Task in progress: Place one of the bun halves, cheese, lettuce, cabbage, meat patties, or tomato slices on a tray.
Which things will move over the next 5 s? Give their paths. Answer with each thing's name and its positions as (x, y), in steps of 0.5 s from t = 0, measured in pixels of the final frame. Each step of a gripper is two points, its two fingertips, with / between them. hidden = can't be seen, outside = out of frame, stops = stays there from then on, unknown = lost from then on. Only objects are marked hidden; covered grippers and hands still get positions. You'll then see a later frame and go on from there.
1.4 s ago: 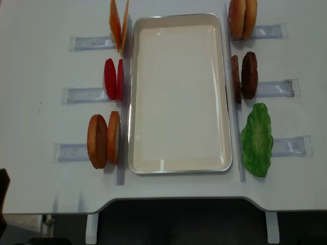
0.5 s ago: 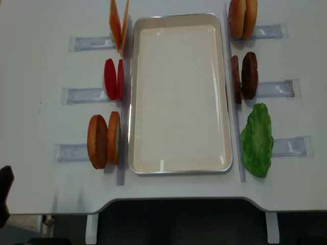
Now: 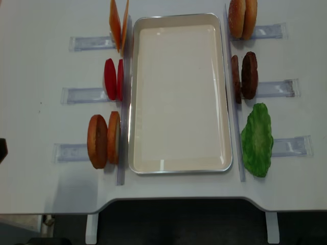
black robot gripper: (0, 140)/(4, 139) (0, 131)/(12, 131) (0, 122)/(21, 122) (6, 116)/(33, 116) (34, 120)/(62, 121) (63, 125)/(90, 126) (88, 123)/(114, 125) (95, 127)/(120, 129) (99, 132)/(123, 133) (103, 133)/(127, 135) (105, 138)/(127, 140)

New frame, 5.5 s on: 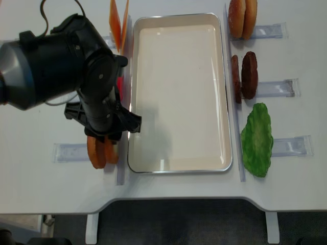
flat bun half with pale cut face: (111, 138) (110, 139) (128, 123) (147, 107) (166, 91) (183, 96) (193, 102) (192, 107) (189, 110) (185, 113) (184, 116)
black robot gripper: (102, 142)/(115, 143) (101, 142)/(111, 144) (118, 127)/(128, 128) (135, 111)/(145, 112) (153, 96)/(162, 96) (172, 102)/(180, 102) (182, 108)/(190, 108) (178, 114)/(190, 113) (172, 119)/(189, 116) (164, 123)/(187, 118) (149, 121)/(174, 119)

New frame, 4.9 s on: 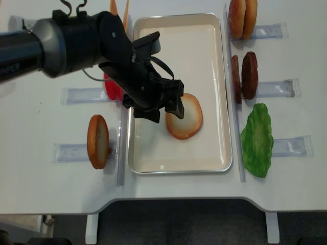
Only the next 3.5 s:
black robot gripper: (158, 122)/(182, 118) (120, 118)/(147, 122) (85, 106)/(116, 114) (40, 95)/(74, 97) (18, 117)/(43, 118) (3, 149)/(14, 148) (0, 172)/(14, 172) (0, 177)/(19, 176)

